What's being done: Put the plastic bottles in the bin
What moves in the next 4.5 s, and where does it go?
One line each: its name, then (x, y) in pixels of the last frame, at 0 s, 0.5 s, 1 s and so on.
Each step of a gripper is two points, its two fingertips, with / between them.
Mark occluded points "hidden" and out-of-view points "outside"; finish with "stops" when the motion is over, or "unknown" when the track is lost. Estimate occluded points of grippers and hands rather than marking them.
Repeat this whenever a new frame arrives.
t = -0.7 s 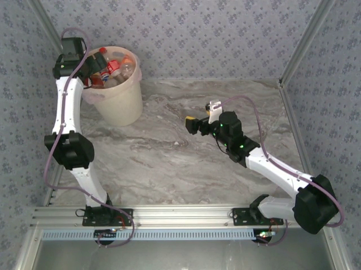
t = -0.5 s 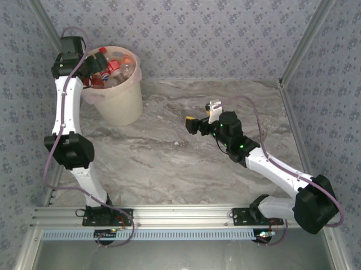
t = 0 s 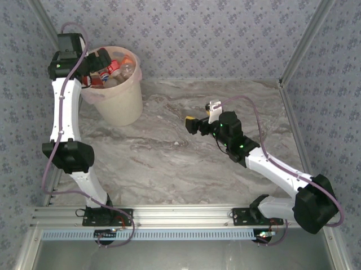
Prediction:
robot's left gripper: (84, 67)/(104, 58) (94, 83)/(112, 74) (100, 65)/(120, 59) (132, 63)/(151, 61) (130, 65)/(149, 62) (103, 77)/(125, 74) (69, 135)/(89, 121) (85, 141)/(104, 133) (98, 133)/(117, 129) (97, 134)/(116, 129)
robot's right gripper: (188, 117)/(206, 111) (187, 117)/(206, 111) (187, 117)/(206, 111) (188, 118)/(206, 112) (188, 119)/(207, 112) (196, 117)/(216, 112) (240, 117)/(263, 120) (251, 130)/(271, 135) (243, 130)/(263, 133) (239, 133)/(258, 134)

